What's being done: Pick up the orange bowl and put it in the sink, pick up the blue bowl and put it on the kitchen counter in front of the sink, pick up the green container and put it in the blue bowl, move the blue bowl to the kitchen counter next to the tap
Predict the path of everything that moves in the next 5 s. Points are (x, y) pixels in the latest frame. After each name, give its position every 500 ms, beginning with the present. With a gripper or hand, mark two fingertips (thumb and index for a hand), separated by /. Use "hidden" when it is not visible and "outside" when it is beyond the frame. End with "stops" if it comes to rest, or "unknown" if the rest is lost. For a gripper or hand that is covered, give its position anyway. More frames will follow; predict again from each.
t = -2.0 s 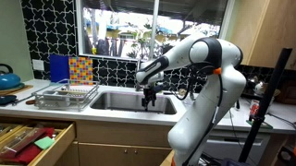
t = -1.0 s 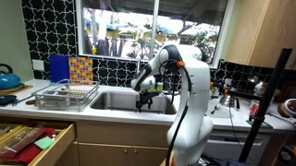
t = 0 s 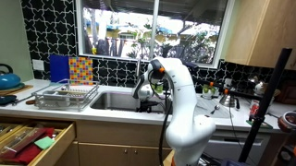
human hand: (287, 117)/(280, 123) (287, 119)/(281, 124) (289, 120)/(282, 125) (290, 121)/(284, 126) (290, 117)/(286, 121) outside outside outside outside (290, 116)/(284, 122) (291, 121)/(286, 126)
gripper: (147, 117)/(140, 118) (144, 120)/(141, 120) (143, 120)/(140, 120) (141, 121)/(139, 121) (140, 121)/(139, 121) (139, 117)/(138, 117) (130, 115)/(130, 115) (128, 121)/(128, 121) (136, 112)/(131, 114) (150, 114)/(143, 117) (152, 120)/(146, 122)

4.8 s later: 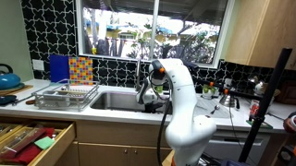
human hand: (290, 120)/(285, 125) (292, 121)/(287, 126) (294, 123)/(289, 127) (293, 119)/(288, 124) (291, 120)/(286, 124) (291, 119)/(285, 124) (290, 114)/(285, 119) (290, 110)/(285, 116) outside outside outside
gripper: (153, 117)/(146, 120) (149, 122)/(146, 123) (146, 122)/(143, 123) (145, 123)/(142, 124) (146, 121)/(141, 122) (146, 121)/(139, 122) (143, 123)/(141, 123) (142, 120)/(142, 120) (139, 114)/(139, 114) (140, 104)/(140, 104) (143, 102)/(142, 102)

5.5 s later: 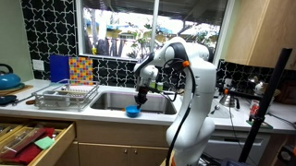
human hand: outside (293, 72)/(289, 77) outside outside outside outside outside (290, 86)/(284, 94) (285, 90)/(279, 98) (286, 93)/(280, 100) (291, 84)/(286, 92)
gripper: (139, 109)/(139, 109) (140, 107)/(136, 107) (144, 102)/(137, 101) (150, 90)/(143, 91) (158, 83)/(151, 86) (156, 77)/(149, 80) (159, 73)/(152, 76) (161, 76)/(153, 77) (157, 78)/(150, 78) (157, 79)/(149, 80) (155, 81)/(150, 81)

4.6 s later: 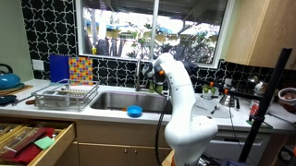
green soap bottle: (152, 85) (152, 85) (152, 79) (151, 78) (150, 81) (147, 85) (145, 88) (141, 92) (138, 96) (136, 99) (135, 102)
human hand: (286, 93)/(280, 101) (292, 83)/(287, 91) outside outside outside outside outside outside outside outside outside
gripper: (157, 80)/(149, 80) (155, 80)/(150, 80) (156, 73)/(151, 73) (156, 71)/(151, 72) (152, 75)/(147, 76) (148, 79)/(144, 80) (146, 80)/(142, 81) (140, 83)/(138, 83) (138, 90)/(137, 91) (135, 91)/(135, 94) (135, 95)/(135, 98)

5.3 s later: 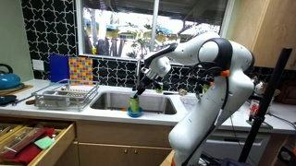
gripper: (135, 95)/(135, 98) (135, 94)/(136, 98) (136, 84)/(135, 86) (137, 80)/(135, 81) (142, 83)/(139, 83) (147, 92)/(143, 92) (145, 101)/(140, 101) (143, 106)/(138, 106) (140, 110)/(138, 109) (139, 110)/(139, 110) (140, 108)/(140, 108)

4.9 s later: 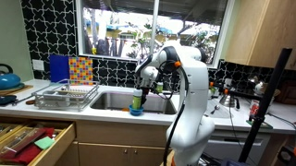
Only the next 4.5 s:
blue bowl: (136, 110) (143, 102) (150, 96) (151, 95) (152, 94) (152, 93) stops
green soap bottle: (137, 99) (144, 93) (150, 87) stops
gripper: (140, 109)/(140, 109) (148, 100)/(148, 100) (154, 96)/(154, 96) (154, 95)/(154, 95) (157, 95)/(157, 95) (157, 95)/(156, 95) (156, 94)/(155, 94) stops

